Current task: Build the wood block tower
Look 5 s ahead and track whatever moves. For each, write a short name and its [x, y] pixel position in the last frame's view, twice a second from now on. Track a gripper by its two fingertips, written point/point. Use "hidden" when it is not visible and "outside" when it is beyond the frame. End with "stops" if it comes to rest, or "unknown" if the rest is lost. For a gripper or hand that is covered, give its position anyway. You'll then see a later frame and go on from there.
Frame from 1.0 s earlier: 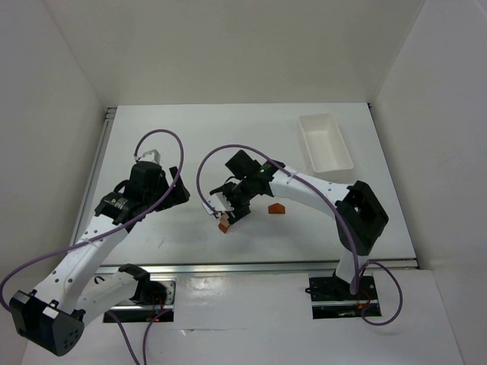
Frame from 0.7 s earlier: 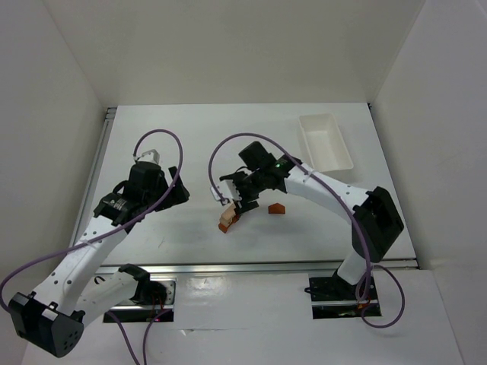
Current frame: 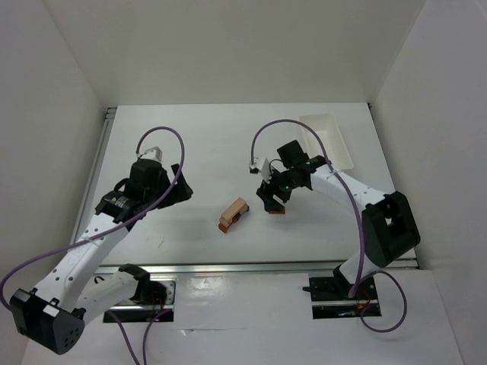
robot's right gripper: [266, 210]/[272, 194] [273, 212]/[282, 199] [272, 213]/[281, 200] [273, 214]/[278, 206] [273, 201]/[277, 193] [237, 198]/[233, 189] [237, 212]/[231, 204] stops

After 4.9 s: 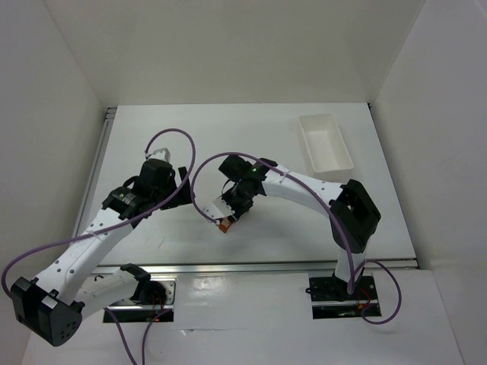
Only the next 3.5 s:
robot's left gripper: [168, 200]/[193, 194] [167, 201]/[193, 195] [167, 201]/[192, 196] [166, 201]/[192, 196] [161, 194]/[187, 187] [165, 175]/[191, 166] [162, 182]/[188, 173] [159, 182]/[185, 172]
robot's right gripper: [236, 212]/[229, 205] [237, 212]/[230, 204] [237, 212]/[229, 204] [240, 217]/[224, 198] [245, 186]/[238, 158] [272, 164]/[295, 158] [283, 174]/[307, 176] [282, 174]/[306, 174]

